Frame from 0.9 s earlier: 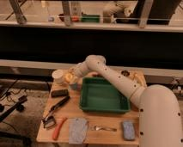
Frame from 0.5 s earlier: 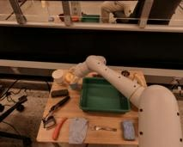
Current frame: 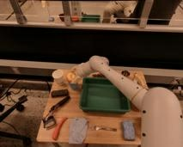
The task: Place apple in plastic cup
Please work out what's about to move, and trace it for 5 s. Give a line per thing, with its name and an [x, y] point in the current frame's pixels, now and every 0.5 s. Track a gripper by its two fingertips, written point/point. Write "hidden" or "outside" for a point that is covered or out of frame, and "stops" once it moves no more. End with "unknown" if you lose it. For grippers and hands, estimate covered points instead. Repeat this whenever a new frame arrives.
yellow-red apple: [71, 77] [71, 77] [71, 77] [71, 77] [71, 77] [72, 78] [73, 79] stops
robot's right gripper: [70, 76]/[70, 73] [70, 77]/[70, 74] [70, 77]/[70, 74] [70, 76]/[70, 74] [70, 77]/[70, 73] [71, 82]/[70, 69] stops

